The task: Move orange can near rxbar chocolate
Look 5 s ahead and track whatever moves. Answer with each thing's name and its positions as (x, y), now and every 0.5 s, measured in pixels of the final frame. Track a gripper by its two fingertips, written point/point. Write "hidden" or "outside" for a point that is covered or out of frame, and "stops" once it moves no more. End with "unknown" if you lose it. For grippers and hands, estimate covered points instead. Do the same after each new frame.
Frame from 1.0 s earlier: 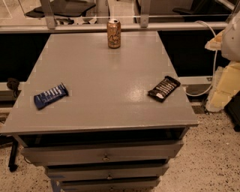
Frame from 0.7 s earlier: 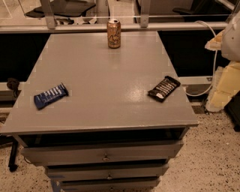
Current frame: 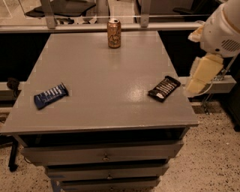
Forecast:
orange can: (114, 33) (114, 33) (114, 33) (114, 33) (114, 33) (114, 33) (114, 33) (114, 33) (114, 33) (117, 32) (119, 31)
robot gripper: (190, 94)/(186, 87) (164, 74)/(163, 67) (149, 60)/(151, 54) (140, 52)/(143, 46) (137, 51)/(140, 44) (123, 47)/(126, 40) (109, 42)/(112, 35) (108, 39)/(111, 33) (106, 36)/(111, 30) (110, 32)/(113, 29) (113, 32)/(115, 28)

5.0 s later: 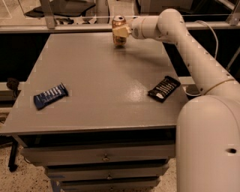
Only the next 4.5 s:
orange can: (119, 31) (125, 34) (136, 38) (152, 45) (161, 50) (165, 55) (166, 59) (166, 61) stops
robot gripper: (113, 32)/(115, 28) (119, 36)/(121, 31) (129, 41)/(131, 35) (145, 47)/(146, 41) (153, 53)/(155, 46) (157, 58)/(159, 50) (158, 62)/(160, 54) (158, 65)/(160, 56) (158, 66)/(160, 56) (157, 71)/(162, 53)

